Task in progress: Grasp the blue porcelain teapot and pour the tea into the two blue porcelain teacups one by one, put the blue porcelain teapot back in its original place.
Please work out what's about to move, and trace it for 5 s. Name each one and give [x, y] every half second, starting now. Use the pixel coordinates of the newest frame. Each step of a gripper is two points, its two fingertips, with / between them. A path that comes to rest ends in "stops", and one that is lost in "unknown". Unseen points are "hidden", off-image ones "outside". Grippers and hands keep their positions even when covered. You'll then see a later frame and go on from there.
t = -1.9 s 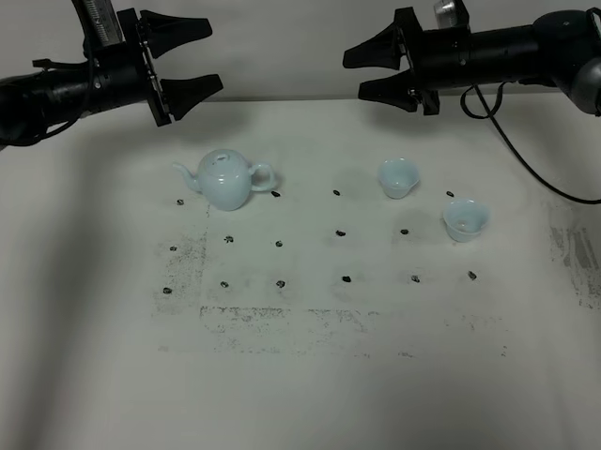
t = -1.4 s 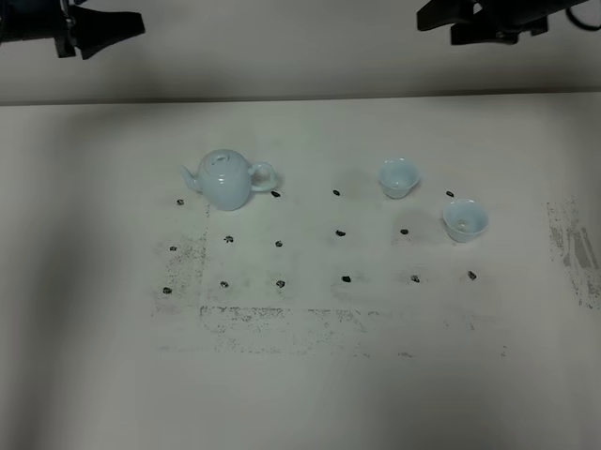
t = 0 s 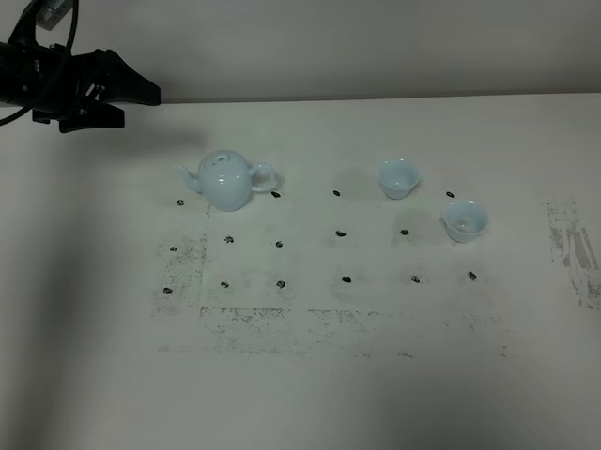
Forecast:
left gripper: [160, 96]/[124, 118] [159, 95]/[124, 116] [159, 94]/[123, 115] [162, 92]/[126, 111] [175, 85]/[139, 96] [189, 77]/[153, 82] [245, 91]/[210, 90] [266, 112]/[236, 100] [263, 156]/[238, 134] [265, 172]/[245, 149] [272, 174]/[254, 149]

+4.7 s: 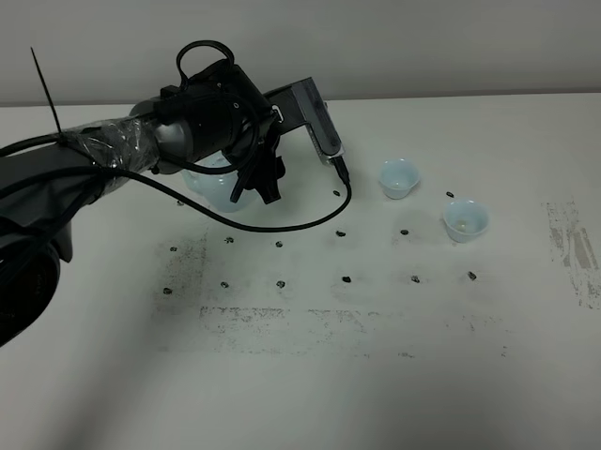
left gripper: [266, 178]/[247, 154] [275, 171]/[256, 146] [275, 167]/[255, 143] [260, 172]/[243, 152] [260, 177]/[249, 163] [260, 179]/[253, 169] [261, 180]/[255, 172] [268, 185]/[263, 177] [285, 203]/[276, 188] [268, 213]/[255, 199] [250, 223]/[235, 210]

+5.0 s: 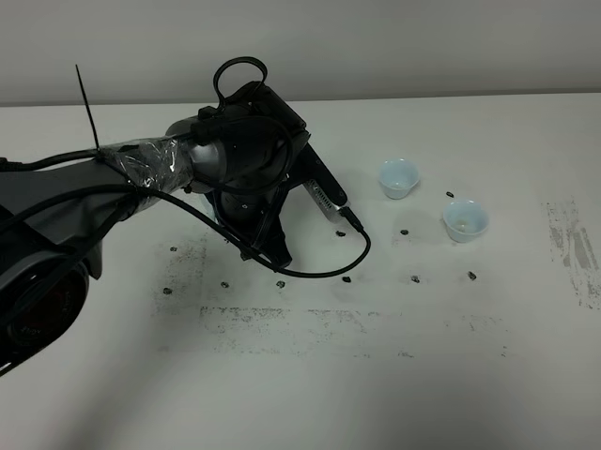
blue porcelain teapot: [231, 185] [228, 186] hidden hidden hidden hidden [219, 191] stops
left gripper: [250, 223]/[235, 210] [238, 229]/[221, 219] [236, 236]/[219, 226] [226, 234]/[208, 223] [216, 232]/[198, 221] [206, 227]/[187, 215] [195, 212]/[170, 198] [185, 211]/[155, 195] [196, 212]/[170, 196] [199, 213]/[175, 198] [204, 210]/[181, 195]

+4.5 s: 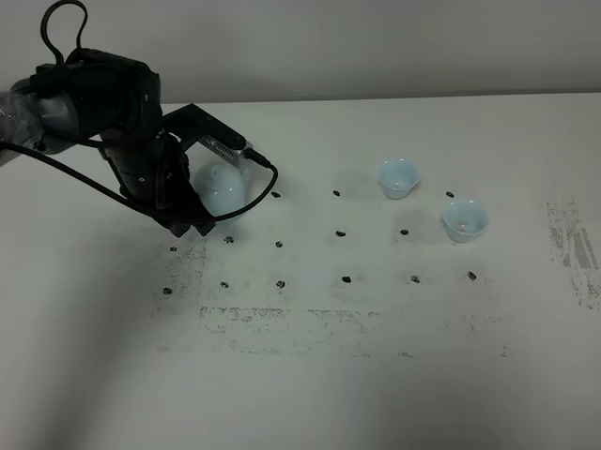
blue porcelain teapot: [219, 191] [219, 191] [219, 191] [219, 191] [219, 191] [219, 191] [219, 191] [219, 191] [220, 191] [227, 190] [234, 184]
left gripper: [199, 213]/[176, 198] [204, 210]/[181, 195] [209, 206]/[187, 192] [212, 205]/[191, 191] [212, 207]/[191, 194] [211, 208]/[192, 196] [208, 208]/[194, 199] [206, 208]/[196, 201] [206, 207]/[198, 202] [212, 206]/[204, 201] [218, 200]/[210, 194]

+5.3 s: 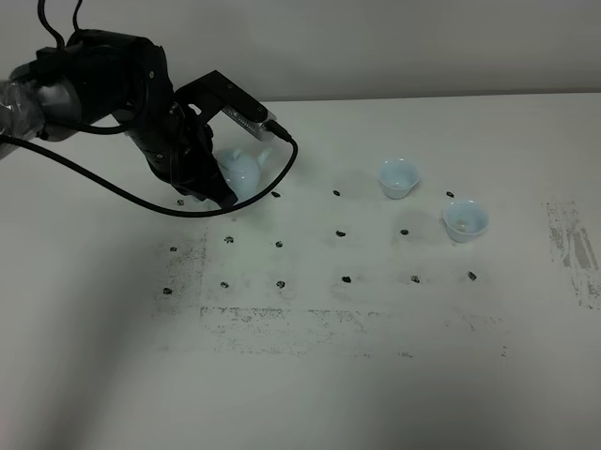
blue porcelain teapot: [233, 177] [240, 165] [261, 150] [278, 123] [297, 96] [324, 106] [343, 112] [348, 114] [345, 119] [342, 123] [343, 125]
left gripper: [216, 190]/[208, 185] [222, 179]/[215, 174] [237, 162]/[230, 156] [249, 134]/[244, 126] [266, 108]/[261, 100] [293, 114]/[289, 106] [312, 114]/[309, 105] [317, 112]/[315, 103] stops

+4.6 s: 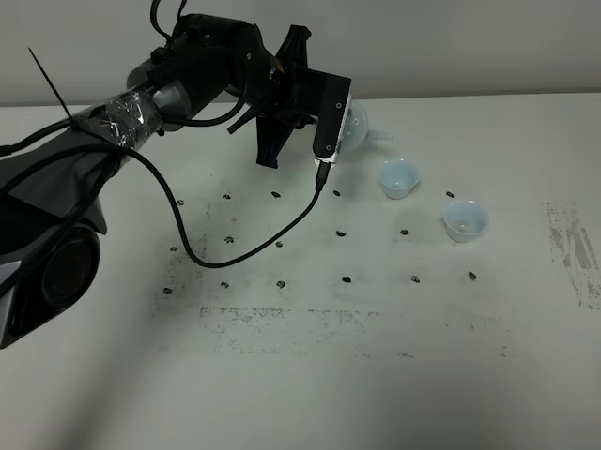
blue porcelain teapot: [341, 123] [343, 126] [346, 128] [346, 131] [347, 136] [347, 135] [348, 135] stops
left gripper: [312, 112]/[315, 103] [314, 113]/[317, 104] [316, 114]/[320, 105] [318, 113]/[322, 106] [322, 114]/[327, 108] stops

